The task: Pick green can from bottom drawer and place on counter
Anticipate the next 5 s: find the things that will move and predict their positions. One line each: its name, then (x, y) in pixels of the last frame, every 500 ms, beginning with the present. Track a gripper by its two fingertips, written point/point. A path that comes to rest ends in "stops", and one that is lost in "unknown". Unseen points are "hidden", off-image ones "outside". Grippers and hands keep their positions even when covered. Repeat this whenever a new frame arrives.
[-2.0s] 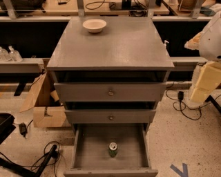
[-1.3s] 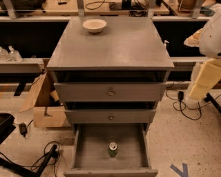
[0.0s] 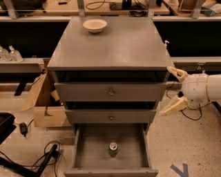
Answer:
robot gripper: (167, 68)/(161, 114) (165, 70)/(159, 115) (160, 81)/(154, 124) (148, 102)/(140, 141) (138, 114)/(131, 150) (131, 119)/(127, 153) (130, 119)/(126, 152) (125, 123)/(122, 154) (123, 127)/(121, 157) (122, 129)/(119, 158) (116, 132)/(115, 160)

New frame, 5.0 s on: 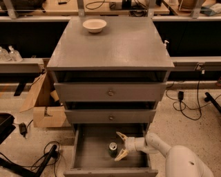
green can: (113, 150) (113, 150) (112, 150) (111, 150) (112, 149) (124, 140) (131, 137) (139, 127) (142, 123) (144, 115) (145, 101)
robot gripper: (116, 132)/(115, 160) (110, 136)/(109, 160) (107, 140)/(106, 158) (106, 143)/(105, 155) (106, 143)/(106, 154) (119, 134)/(118, 145) (126, 130)/(125, 141) (133, 118)/(131, 131) (135, 114)/(134, 126) (136, 104)/(135, 117) (135, 90)/(135, 102)

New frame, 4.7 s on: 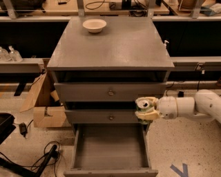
green can: (145, 112) (144, 95) (144, 73) (144, 46) (143, 25) (143, 23) (143, 28) (143, 35) (143, 37) stops
robot gripper: (136, 101)/(135, 113) (135, 84)/(134, 97) (136, 61)/(134, 74) (137, 35)/(134, 46) (136, 15)/(133, 22) (138, 13)/(134, 19) (139, 19)/(134, 24) (139, 26)/(135, 31) (139, 29)/(135, 34) (139, 28)/(133, 35) (141, 26)/(130, 40)

